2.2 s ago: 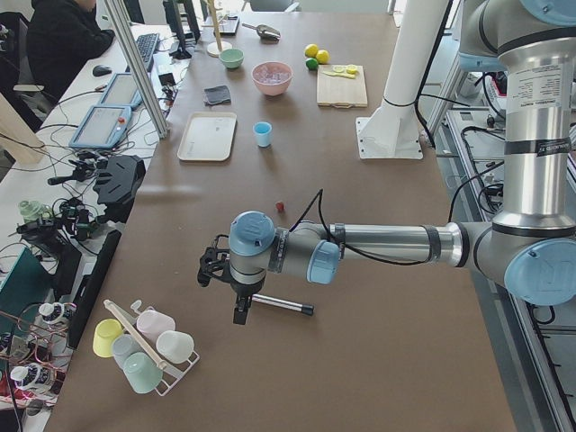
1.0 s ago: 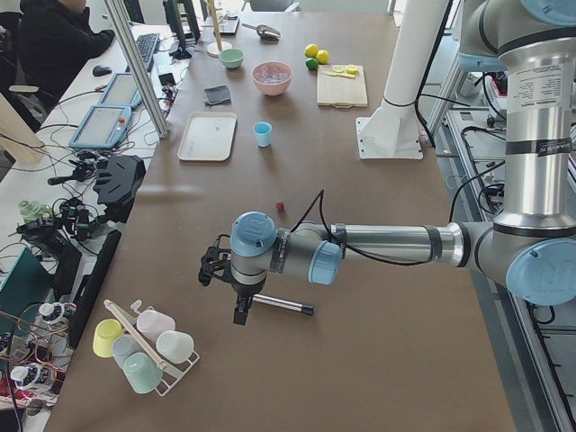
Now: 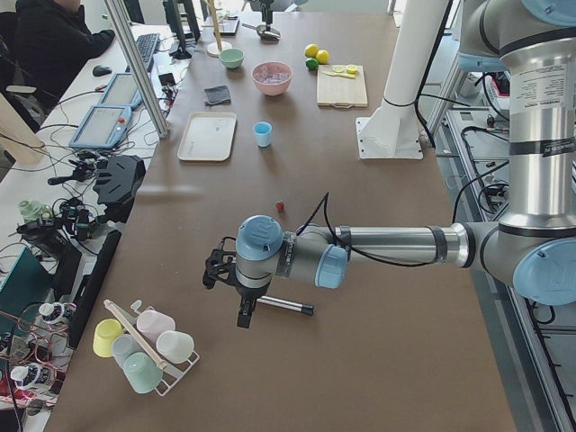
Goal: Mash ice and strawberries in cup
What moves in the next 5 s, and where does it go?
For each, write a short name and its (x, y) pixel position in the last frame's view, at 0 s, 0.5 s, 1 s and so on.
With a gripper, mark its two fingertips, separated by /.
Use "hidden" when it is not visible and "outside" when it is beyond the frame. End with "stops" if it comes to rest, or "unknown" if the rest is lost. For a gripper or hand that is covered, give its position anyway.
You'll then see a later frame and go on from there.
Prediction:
robot's right gripper: (267, 33)/(263, 24) (268, 54)/(264, 46) (270, 70)/(267, 61) (269, 76)/(267, 69) (266, 81)/(264, 74) (265, 83)/(264, 77) (267, 85)/(266, 79) (270, 86)/(268, 80) (271, 85)/(269, 81) (268, 83)/(268, 80) (257, 84)/(257, 81)

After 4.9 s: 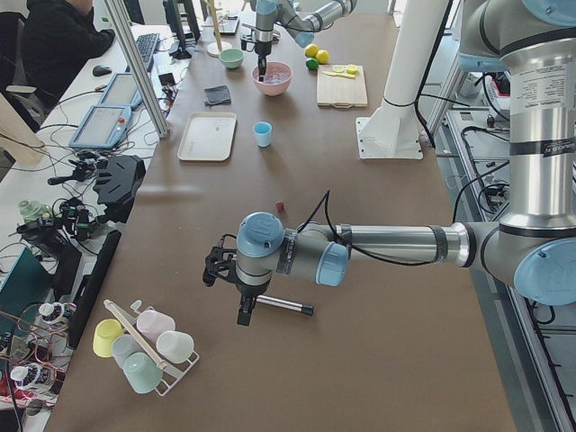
clear ice cube: (261, 78) (262, 94) (263, 110) (264, 121) hidden hidden hidden hidden hidden hidden hidden
robot's right gripper: (260, 82)/(259, 80) (256, 100)/(256, 97) (261, 121)/(261, 118) (262, 125)/(262, 121) (267, 118)/(268, 108) (269, 95)/(269, 84) (268, 83)/(267, 71) (271, 84)/(269, 73) (271, 84)/(268, 75) stops

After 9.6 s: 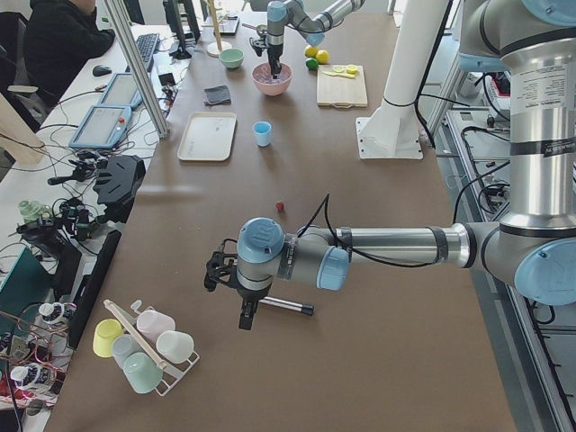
clear ice cube: (275, 77) (271, 92) (267, 107) (265, 117) hidden hidden hidden hidden hidden hidden hidden
robot's right gripper: (274, 79)/(272, 76) (265, 78)/(264, 75) (262, 99)/(261, 96) (264, 119)/(264, 116) (267, 122)/(267, 119) (265, 121)/(265, 118) (261, 121)/(261, 118) (259, 123)/(260, 118) (259, 117)/(261, 108) (260, 88)/(260, 79) (264, 78)/(261, 69)

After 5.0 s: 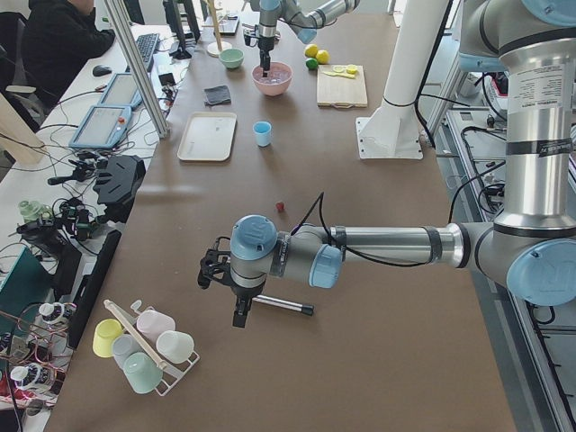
clear ice cube: (274, 81) (274, 81) (274, 81) (274, 81) (273, 81) (269, 79) (265, 95) (262, 113) hidden hidden hidden
robot's right gripper: (264, 78)/(261, 69) (267, 79)/(265, 71) (272, 83)/(270, 77) (274, 86)/(272, 80) (274, 86)/(272, 82) (269, 83)/(268, 80) (260, 84)/(259, 81) (261, 111)/(261, 108) (259, 127)/(260, 124) (259, 128)/(259, 123) (256, 105)/(257, 94)

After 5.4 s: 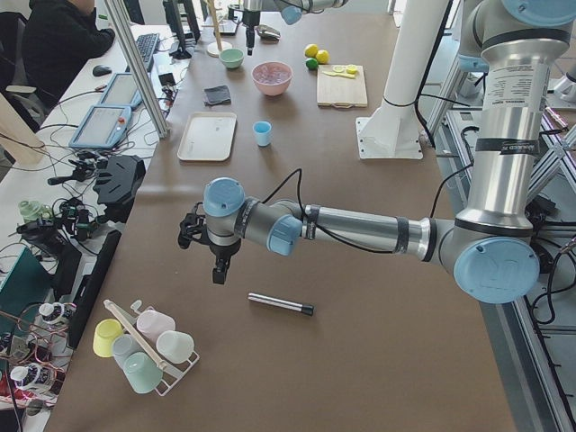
red strawberry: hidden hidden hidden (280, 207) (280, 207) hidden hidden (280, 207) (275, 191) (268, 166) (265, 154)
robot's left gripper: (222, 280)/(230, 251) (210, 234)/(217, 209) (213, 221)/(218, 197) (226, 217)/(230, 194) (240, 205)/(244, 185) (263, 213)/(267, 194) (277, 219)/(281, 200) (280, 215)/(283, 202) (280, 209)/(282, 202) (271, 182)/(272, 175) (261, 141)/(261, 134)
robot's right gripper: (249, 57)/(248, 49) (244, 12)/(241, 5) (247, 3)/outside (271, 7)/(266, 0) (281, 5)/outside stops

